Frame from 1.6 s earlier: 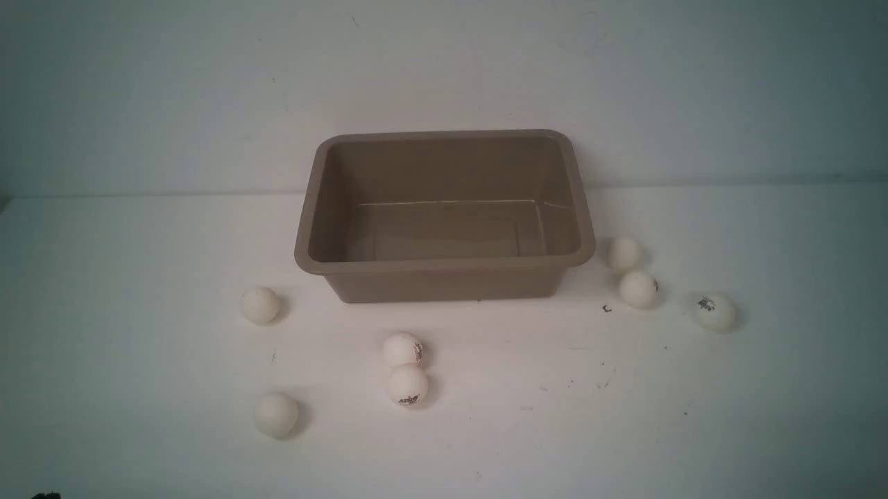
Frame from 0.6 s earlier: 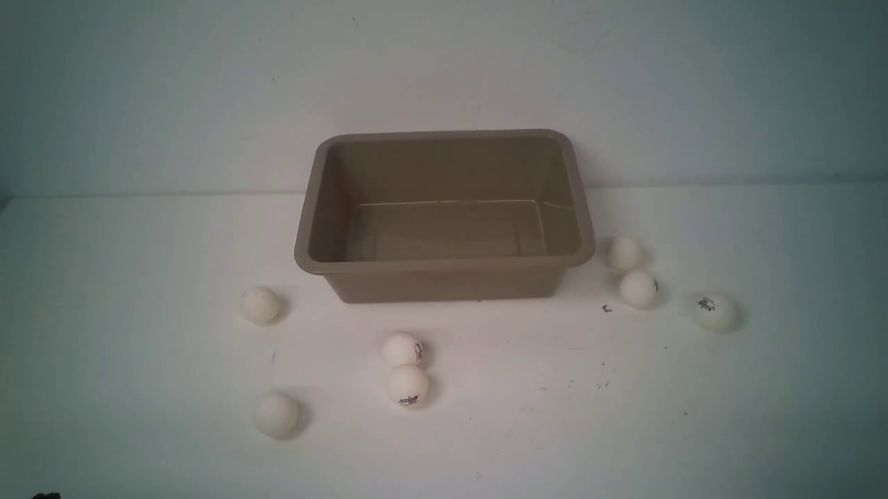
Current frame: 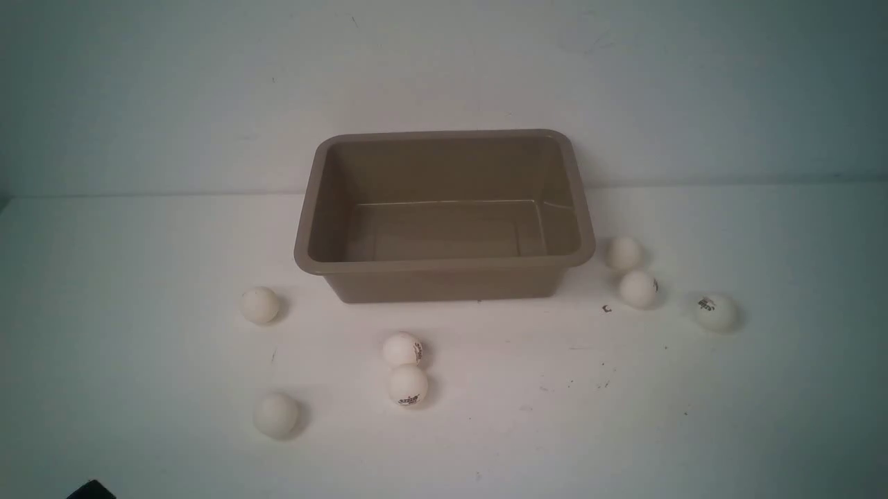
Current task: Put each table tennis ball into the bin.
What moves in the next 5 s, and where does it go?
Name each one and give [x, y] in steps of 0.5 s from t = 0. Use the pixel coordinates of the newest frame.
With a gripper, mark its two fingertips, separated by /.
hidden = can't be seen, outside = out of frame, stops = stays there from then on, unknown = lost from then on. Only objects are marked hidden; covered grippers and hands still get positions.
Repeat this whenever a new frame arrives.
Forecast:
white table tennis ball: [408, 385] [408, 385] [406, 386] [396, 386] [378, 386] [359, 387] [347, 384] [337, 381] [329, 376] [324, 366] [321, 358]
white table tennis ball: [402, 351] [402, 351] [402, 351] [397, 350] [388, 349] [384, 346] stops
robot's left gripper: outside [70, 442]/[70, 442] [89, 438]/[89, 438] [154, 418]/[154, 418] [162, 420]/[163, 421] [214, 367]/[257, 395] [256, 386]/[297, 410] [270, 379]/[307, 402] [265, 380]/[302, 404] [262, 408]/[298, 431] [276, 409]/[304, 420]
robot's right gripper: outside outside outside outside [763, 271]/[764, 271] [759, 251]/[760, 250] stops

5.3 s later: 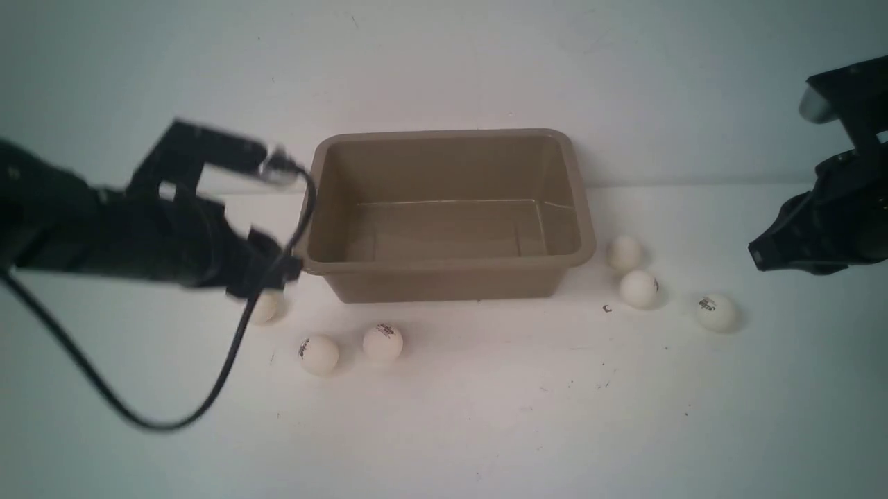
white table tennis ball: [259, 305] [259, 305] [259, 305] [259, 305] [259, 305] [246, 309] [232, 313] [322, 184] [377, 249] [458, 269] hidden
robot's left gripper: [263, 298]/[295, 311] [352, 214]/[375, 229] [345, 190]/[379, 223] [177, 233]/[216, 257] [224, 275]/[258, 293] [242, 294]/[277, 308] [238, 303]/[264, 311] [283, 156]/[313, 171] [377, 231]/[400, 253] [304, 198]/[340, 237] [260, 323]/[297, 358]

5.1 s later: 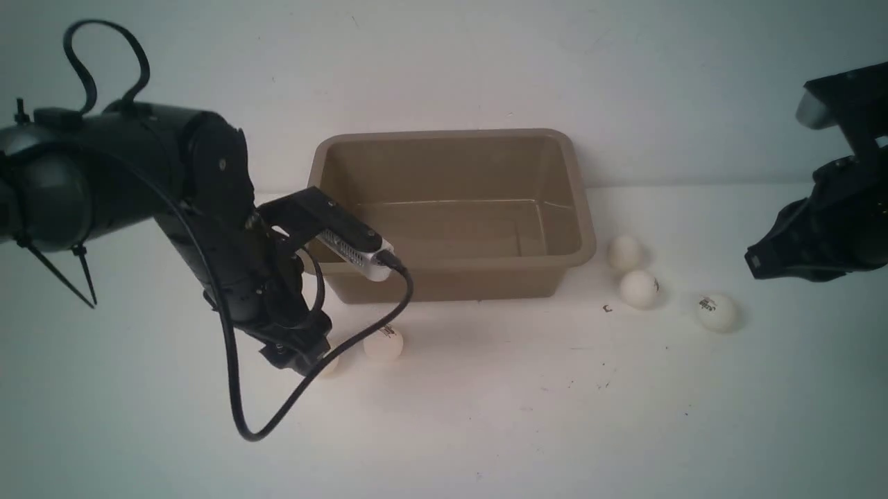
white table tennis ball: [319, 356] [319, 356] hidden hidden hidden [391, 245] [406, 241] [422, 237] [437, 241] [446, 249] [445, 253]
robot's left gripper: [265, 332]/[301, 366] [291, 330]/[325, 364] [303, 345]/[334, 377] [294, 356]/[317, 378] [342, 144]/[372, 164] [372, 195]/[406, 216] [321, 173]/[357, 193] [335, 312]/[362, 326] [361, 332]/[403, 355] [366, 333]/[408, 356] [373, 347]/[401, 363]

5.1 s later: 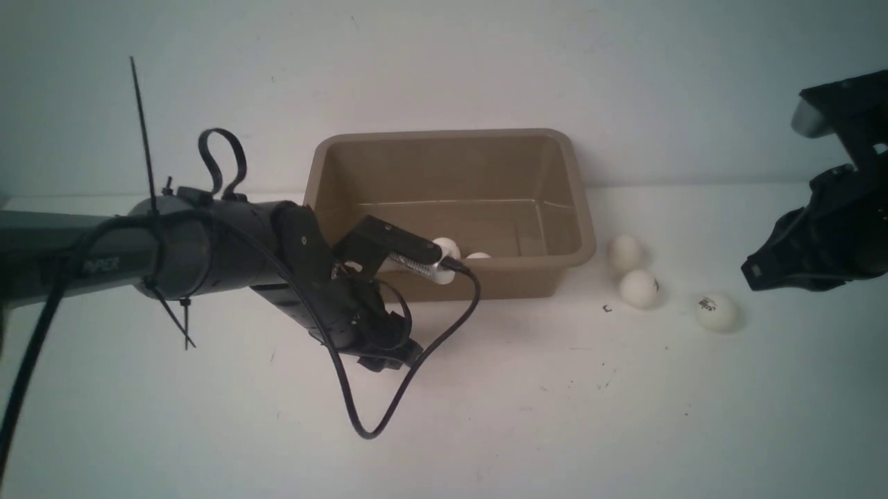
white table tennis ball: [444, 254] [436, 255] [437, 262] [444, 270] [444, 268] [432, 269] [406, 271] [394, 273] [413, 271] stops
white table tennis ball: hidden hidden hidden [381, 201] [363, 202] stops
white table tennis ball: [716, 312] [716, 312] [716, 312] [716, 312] [716, 312] [717, 312] [721, 311] hidden [537, 182] hidden hidden
robot's left gripper: [374, 346]/[401, 361] [404, 239]/[436, 258] [384, 209]/[410, 227] [374, 133]/[405, 155] outside [120, 130]/[120, 130] [91, 136]/[91, 136] [88, 177]/[88, 177] [87, 193]/[87, 193] [85, 211]/[85, 211] [85, 212]/[85, 212]
robot's right gripper: [752, 277]/[753, 276] [751, 273]/[753, 272] [752, 245]/[754, 243] [753, 254]/[772, 247] [727, 293]/[776, 278] [703, 286]/[750, 274] [695, 319]/[736, 307] [698, 223]/[733, 214] [546, 157]/[578, 144] [516, 187]/[553, 170] [651, 180]/[695, 165]

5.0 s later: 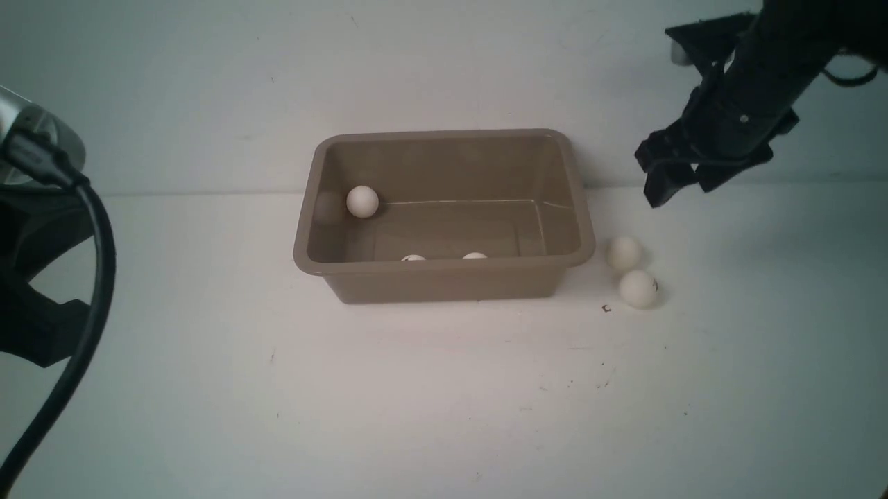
white table tennis ball: [476, 269] [476, 269] [476, 269] [476, 269] [476, 269] [476, 269] [476, 269] [450, 271] [425, 272] stops
white table tennis ball: [413, 272] [409, 272] [412, 272] [415, 272] [415, 272] [415, 272] [415, 272] [402, 272] [389, 272] stops
white table tennis ball: [638, 288] [638, 288] [638, 288] [633, 279] [604, 233] [575, 186] [524, 216] [499, 218] [484, 203] stops
white table tennis ball: [624, 254] [624, 254] hidden hidden hidden [624, 254] [624, 254] [624, 254] [624, 254] [624, 254] [613, 211]
robot's right gripper: [653, 185]/[697, 171] [623, 247]/[664, 237] [620, 268]/[661, 259] [618, 283]/[658, 274] [619, 298]/[651, 291] [633, 201]/[667, 192] [496, 216]/[525, 202] [619, 153]/[667, 137] [613, 228]/[657, 218] [603, 237]/[646, 228] [607, 252]/[637, 246]

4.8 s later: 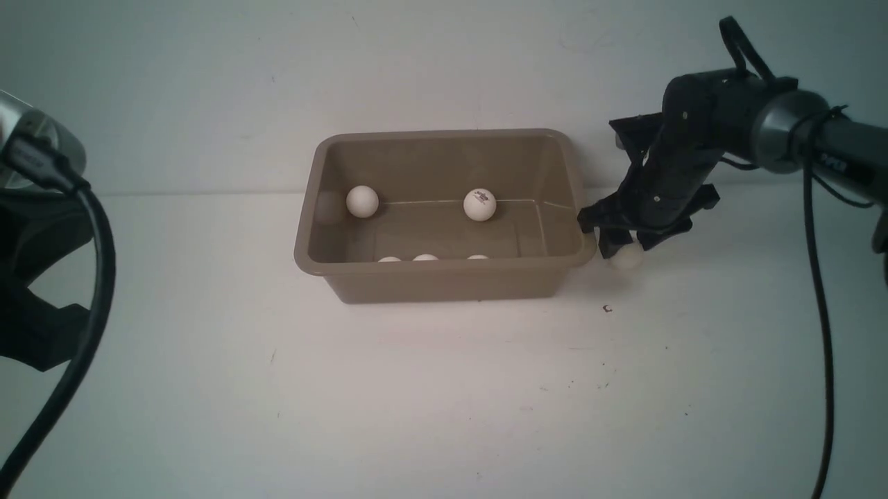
white table tennis ball: [624, 254] [597, 148] [509, 169] [524, 236] [524, 218] [519, 200] stops
robot's left gripper: [84, 218]/[84, 218] [84, 218]/[84, 218] [84, 218]/[84, 218] [83, 222]/[83, 222] [38, 185]/[38, 185] [24, 360]/[24, 360] [6, 397]/[6, 397] outside outside [4, 488]/[4, 488] outside
robot's right gripper: [604, 252]/[640, 245] [631, 211]/[662, 201] [483, 167]/[512, 156] [481, 235]/[513, 222] outside outside outside outside outside stops

